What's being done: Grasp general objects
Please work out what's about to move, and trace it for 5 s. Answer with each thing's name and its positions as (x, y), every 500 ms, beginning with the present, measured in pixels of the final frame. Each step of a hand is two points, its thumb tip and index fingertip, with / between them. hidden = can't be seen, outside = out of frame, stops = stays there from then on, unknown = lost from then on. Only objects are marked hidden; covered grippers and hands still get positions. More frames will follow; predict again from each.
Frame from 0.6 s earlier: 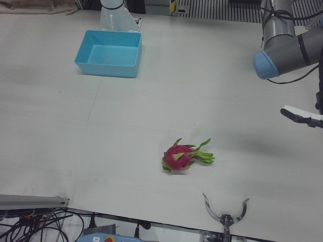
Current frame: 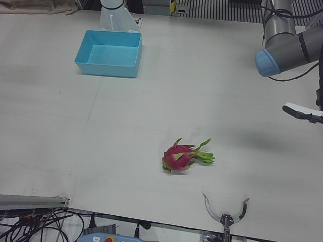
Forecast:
white five-fingered robot hand: (284, 107)/(322, 158) (287, 91)/(322, 134) (274, 90)/(300, 125) (233, 110)/(237, 140) (186, 124)/(163, 154) (186, 130)/(156, 157) (187, 136)/(151, 159) (183, 139)/(147, 161) (182, 142)/(146, 163) (185, 144)/(149, 165) (188, 145)/(152, 168)

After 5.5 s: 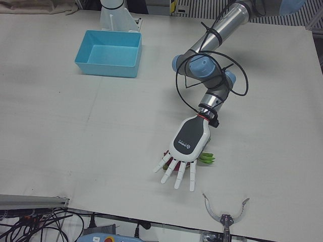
pink dragon fruit: (185, 156) (185, 156) (188, 155) (192, 154) (184, 148) (160, 132) (129, 109) (101, 70) (85, 46) (83, 40) (89, 46)
white five-fingered robot hand: (191, 147)/(154, 171) (192, 149)/(157, 173) (190, 150)/(165, 171) (187, 151)/(175, 169) (175, 145)/(167, 162) (153, 126)/(143, 145) (126, 99)/(113, 121) (103, 58)/(84, 76) (87, 33)/(68, 52) (81, 23)/(62, 44) (83, 20)/(62, 43)

